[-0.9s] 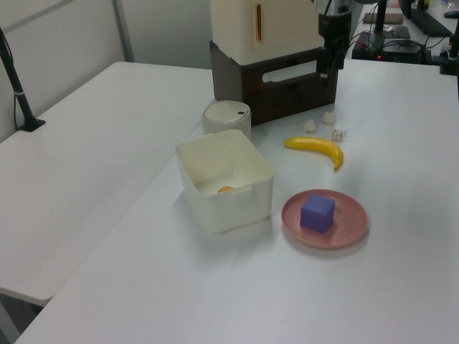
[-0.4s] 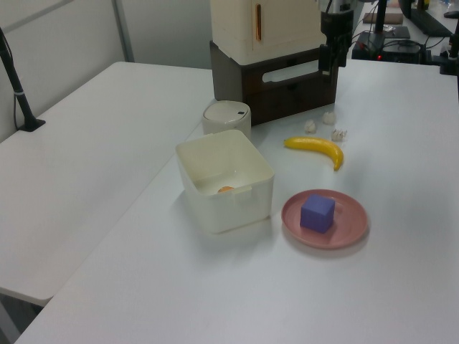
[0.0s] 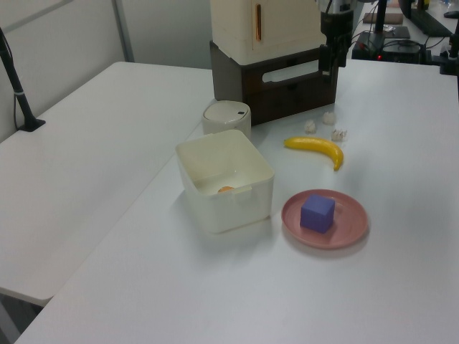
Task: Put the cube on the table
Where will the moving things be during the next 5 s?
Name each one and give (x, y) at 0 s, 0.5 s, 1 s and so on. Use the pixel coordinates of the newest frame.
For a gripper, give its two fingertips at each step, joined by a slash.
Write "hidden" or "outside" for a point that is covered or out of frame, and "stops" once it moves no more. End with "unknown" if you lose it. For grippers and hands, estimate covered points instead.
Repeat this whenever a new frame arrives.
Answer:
gripper: (342, 68)/(329, 83) (342, 68)/(329, 83) (342, 68)/(329, 83) (342, 68)/(329, 82) (342, 68)/(329, 82) (342, 68)/(329, 82) (342, 68)/(329, 82) (342, 68)/(329, 83) (337, 76)/(325, 90) (327, 103)/(318, 119) (313, 140)/(302, 158)

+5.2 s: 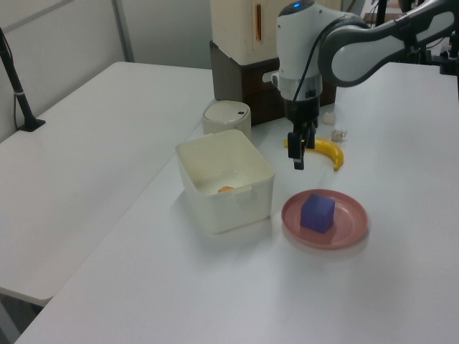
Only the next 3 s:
purple cube: (318, 214) (318, 214) (318, 214) (319, 191) (322, 148) (307, 151) (298, 156)
gripper: (311, 149)/(300, 169) (315, 176)/(305, 198) (321, 206)/(311, 228) (322, 193)/(315, 206) (330, 140)/(324, 150) (313, 133)/(298, 148) (335, 81)/(321, 94)

